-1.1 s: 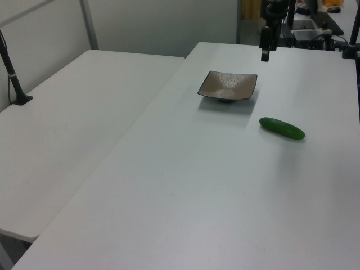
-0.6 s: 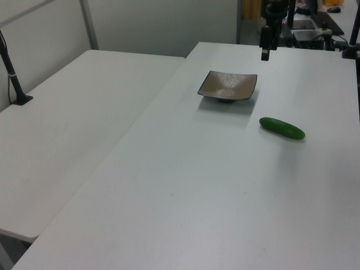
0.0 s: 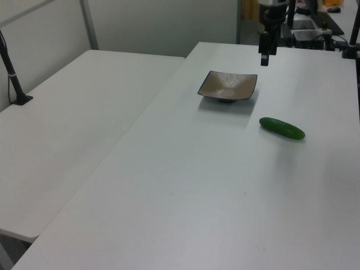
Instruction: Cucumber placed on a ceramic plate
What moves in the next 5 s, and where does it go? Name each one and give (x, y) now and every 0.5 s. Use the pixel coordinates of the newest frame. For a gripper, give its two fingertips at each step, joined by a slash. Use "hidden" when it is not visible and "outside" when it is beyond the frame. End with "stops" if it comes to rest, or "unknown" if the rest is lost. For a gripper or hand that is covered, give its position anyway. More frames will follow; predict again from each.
green cucumber: (282, 128) (282, 128) (282, 128) (282, 128) (281, 127) (274, 121) (253, 90) (236, 73) (226, 89) stops
black robot gripper: (264, 65)/(273, 54) (257, 89)/(267, 78) (262, 109)/(275, 96) (277, 125)/(290, 112) (272, 134)/(285, 123) (268, 125)/(275, 116) (246, 93)/(255, 86) (228, 69)/(240, 65) (219, 69)/(239, 69) (221, 67)/(241, 66) (236, 76)/(256, 70)

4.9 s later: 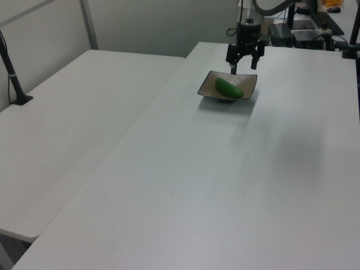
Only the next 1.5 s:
black robot gripper: (233, 74)/(254, 69) (254, 89)/(271, 79) (263, 77)/(274, 65) (263, 67)/(272, 56)

